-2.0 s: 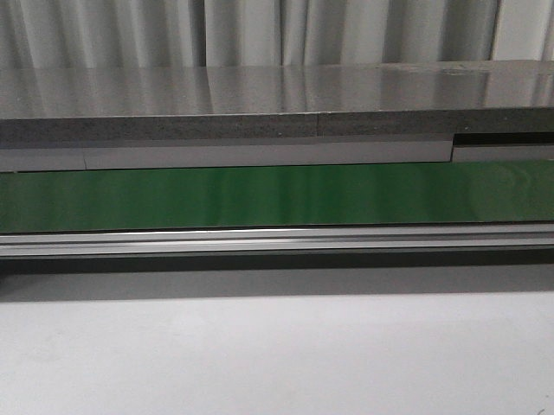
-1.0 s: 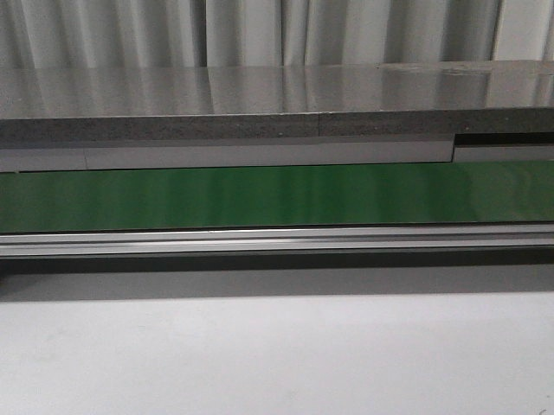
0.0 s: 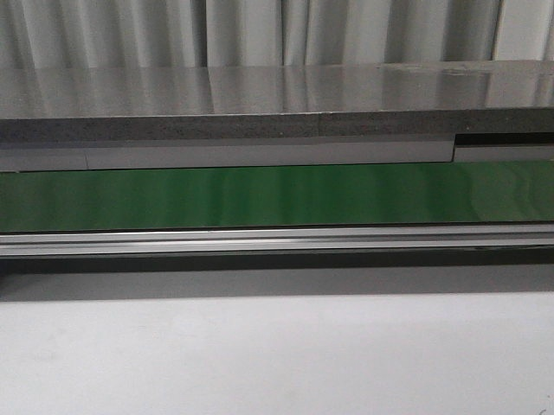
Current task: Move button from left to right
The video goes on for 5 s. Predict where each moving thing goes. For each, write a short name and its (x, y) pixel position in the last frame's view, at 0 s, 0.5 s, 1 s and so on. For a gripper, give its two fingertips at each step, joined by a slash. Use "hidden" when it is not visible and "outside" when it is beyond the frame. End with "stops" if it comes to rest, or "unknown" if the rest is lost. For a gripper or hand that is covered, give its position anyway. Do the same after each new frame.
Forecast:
black push button with yellow cap: hidden hidden hidden hidden hidden hidden (29, 188) (55, 188) (98, 188) (141, 187) (184, 186)

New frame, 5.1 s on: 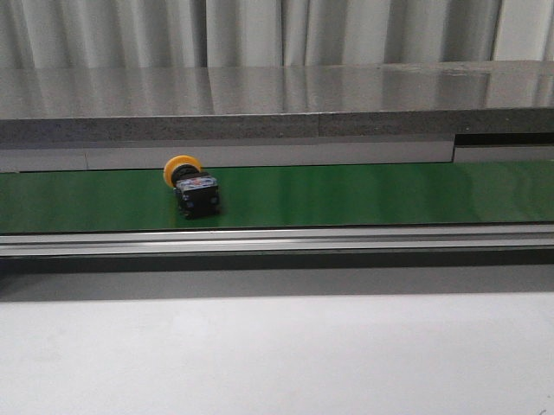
black push button with yellow cap: (192, 186) (234, 185) (278, 184) (321, 184) (362, 183) (405, 182) (450, 182) (494, 180) (511, 183) (544, 115) hidden
robot's right gripper: outside outside outside outside outside outside (504, 124)/(548, 122) (494, 177)/(535, 169) (509, 202)/(536, 196) outside outside

